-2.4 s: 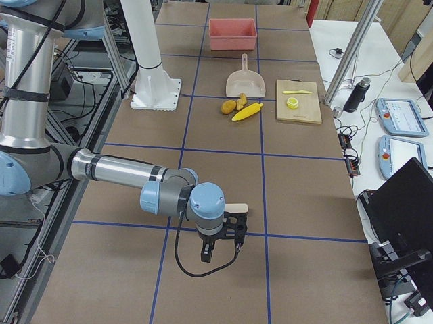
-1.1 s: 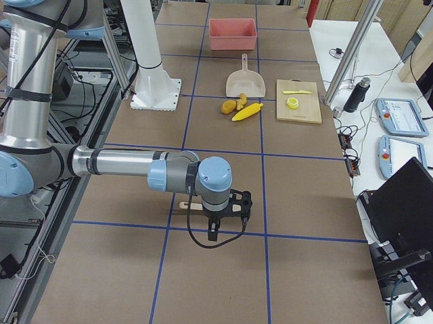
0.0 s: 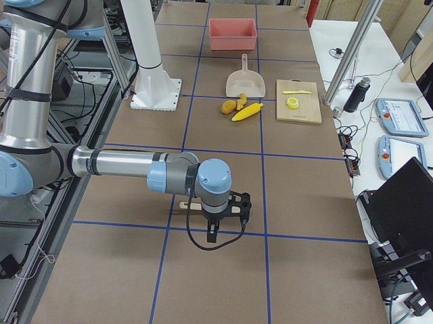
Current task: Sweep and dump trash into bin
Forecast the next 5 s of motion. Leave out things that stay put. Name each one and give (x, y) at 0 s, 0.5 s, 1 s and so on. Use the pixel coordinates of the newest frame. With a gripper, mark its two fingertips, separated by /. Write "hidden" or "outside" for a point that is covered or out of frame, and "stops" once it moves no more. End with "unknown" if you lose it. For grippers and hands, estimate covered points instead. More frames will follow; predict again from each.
robot's left gripper: outside/(235, 1) (246, 8)/(237, 11) (250, 25)/(238, 26) (249, 38)/(236, 39) (252, 51)/(238, 52) (251, 62)/(237, 63) (247, 68)/(234, 68) (248, 71)/(235, 72) (248, 74)/(234, 75) stops
robot's right gripper: (216, 212)/(213, 237) (215, 214)/(212, 239) (214, 217)/(210, 242) (210, 220)/(205, 245) (209, 220)/(202, 244) (216, 205)/(209, 226) (216, 188)/(210, 208) (209, 186)/(202, 206) (202, 193)/(198, 212) (199, 200)/(196, 219) (198, 199)/(195, 218)

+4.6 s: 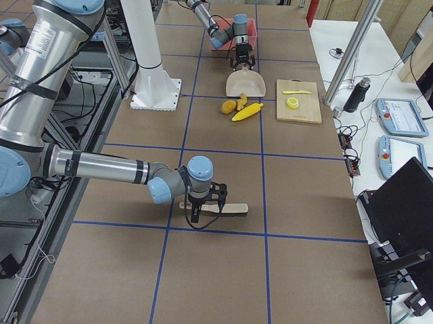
beige hand brush with black bristles: (215, 209) (215, 209) (215, 199) (214, 187) (220, 151) (225, 129) (226, 119) (226, 111) (227, 103) stops
yellow toy corn cob: (247, 112) (247, 112) (247, 112) (247, 112) (247, 112) (247, 112) (248, 110) (249, 107) (250, 105) stops
robot's right gripper: (198, 200)/(195, 219) (197, 200)/(195, 217) (194, 204)/(193, 209) (193, 183)/(193, 188) (196, 146)/(196, 151) (205, 126)/(205, 130) (206, 117)/(206, 120) (207, 109)/(207, 113) (209, 100)/(209, 103) (210, 95)/(209, 98) (213, 94)/(213, 97)

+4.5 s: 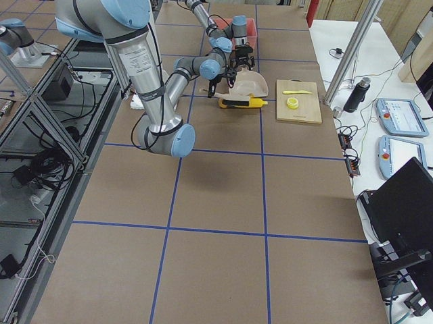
beige hand brush with black bristles: (227, 98) (227, 100) (227, 103) (228, 104) (228, 99) (230, 93) (231, 86) (229, 85) (224, 88) (218, 91) (213, 92)
beige dustpan: (248, 81) (248, 81) (248, 81) (248, 81) (248, 81) (248, 81) (248, 82) (247, 80) (245, 78) (243, 75) (240, 74)
yellow toy corn cob: (250, 103) (250, 103) (250, 102) (250, 102) (251, 100) (252, 95) (253, 91) (252, 87) (249, 84) (246, 82) (244, 81)
tan toy ginger root: (244, 98) (244, 97) (245, 97) (245, 96) (246, 94) (246, 89) (246, 85) (246, 82) (244, 80) (243, 77) (241, 76)
robot's left gripper: (248, 77)/(235, 79) (248, 77)/(235, 79) (248, 77)/(235, 79) (248, 77)/(235, 79) (248, 76)/(235, 78) (248, 76)/(235, 78) (246, 78)/(238, 79) (242, 79)/(241, 79) (242, 77)/(241, 77) (240, 73)/(240, 73) (237, 71)/(237, 71)
robot's right gripper: (209, 95)/(209, 98) (213, 93)/(212, 97) (214, 102)/(214, 105) (209, 102)/(209, 106) (212, 98)/(212, 101) (216, 88)/(216, 91) (217, 81)/(217, 84) (210, 84)/(210, 87) (203, 87)/(202, 90) (198, 85)/(197, 88) (197, 82)/(195, 85)

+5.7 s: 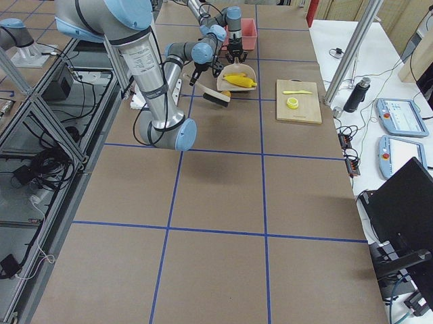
beige hand brush with black bristles: (208, 92) (209, 94) (215, 87) (221, 80) (225, 81) (227, 90) (229, 99) (229, 121) (227, 156) (224, 191) (222, 204)
beige dustpan: (237, 74) (234, 77) (234, 77) (234, 77) (235, 75) (235, 71) (236, 66) (238, 55) (239, 35) (241, 16) (241, 9)
yellow toy corn cob: (240, 81) (238, 83) (238, 84) (238, 84) (239, 82) (239, 77) (240, 73) (242, 60) (243, 38) (245, 17) (240, 16)
orange-brown toy potato: (225, 97) (225, 97) (224, 92) (223, 88) (223, 86) hidden hidden hidden hidden (234, 20) (234, 23)
tan toy ginger root: (237, 76) (236, 78) (236, 79) (237, 79) (237, 77) (237, 73) (237, 68) (237, 56) (239, 35) (240, 14) (239, 14)
robot's left gripper: (236, 71)/(236, 71) (234, 73)/(234, 73) (233, 73)/(233, 73) (233, 73)/(233, 74) (233, 73)/(233, 73) (233, 72)/(233, 72) (231, 68)/(231, 68) (236, 55)/(236, 55) (241, 35)/(241, 35) (235, 15)/(235, 16) (232, 6)/(232, 6)
robot's right gripper: (192, 83)/(191, 86) (193, 86)/(192, 88) (197, 78)/(196, 81) (203, 72)/(202, 74) (212, 64)/(210, 67) (218, 65)/(216, 67) (211, 84)/(209, 87) (210, 113)/(210, 116) (209, 151)/(208, 156) (202, 191)/(202, 197) (198, 206)/(198, 212)

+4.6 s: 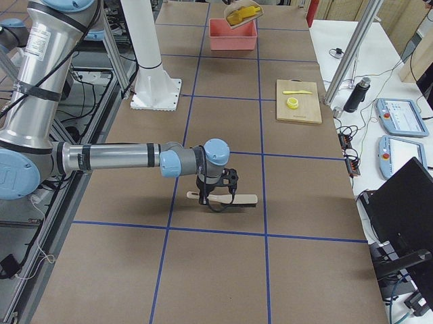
beige hand brush with black bristles: (224, 199) (222, 205) (219, 211) (218, 215) (218, 216) (217, 216) (215, 216) stops
beige dustpan: (242, 11) (241, 8) (241, 6) (241, 4) (241, 5) (240, 12) (237, 29) (231, 48) (225, 64) (225, 72) (225, 77)
yellow toy corn cob: (246, 12) (239, 17) (232, 21) (226, 26) (223, 32) (221, 35) (221, 35) (221, 35) (221, 35) hidden hidden
orange-brown toy potato: (234, 20) (234, 24) (234, 28) (234, 31) hidden hidden hidden hidden hidden hidden hidden
tan toy ginger root: (240, 9) (238, 15) (237, 21) (235, 26) hidden hidden hidden hidden hidden hidden hidden
robot's left gripper: (233, 12)/(233, 12) (232, 4)/(232, 4) outside outside outside (239, 4)/(239, 4) (237, 24)/(237, 24) (231, 48)/(231, 48) (224, 65)/(224, 65) (224, 73)/(223, 73) (225, 75)/(225, 75)
robot's right gripper: (201, 196)/(201, 202) (197, 208)/(197, 214) (197, 211)/(196, 217) (197, 211)/(196, 217) (196, 212)/(196, 218) (197, 211)/(197, 218) (201, 204)/(200, 219) (211, 199)/(212, 220) (228, 205)/(228, 228) (234, 207)/(236, 232) (238, 214)/(240, 238)

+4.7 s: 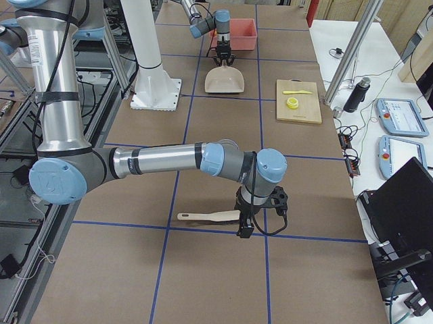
robot's left gripper: (224, 74)/(223, 74) (226, 75)/(226, 75) (229, 75)/(224, 76) (237, 58)/(224, 60) (250, 31)/(237, 37) (253, 8)/(243, 16) (250, 1)/(245, 6) outside outside outside outside
robot's right gripper: (237, 210)/(239, 234) (240, 219)/(241, 243) (253, 220)/(248, 244) (252, 216)/(246, 239) (241, 218)/(243, 243) (231, 227)/(234, 253) (231, 228)/(234, 254) (239, 220)/(242, 246) (242, 219)/(244, 245) (240, 220)/(243, 246) (239, 222)/(241, 248)

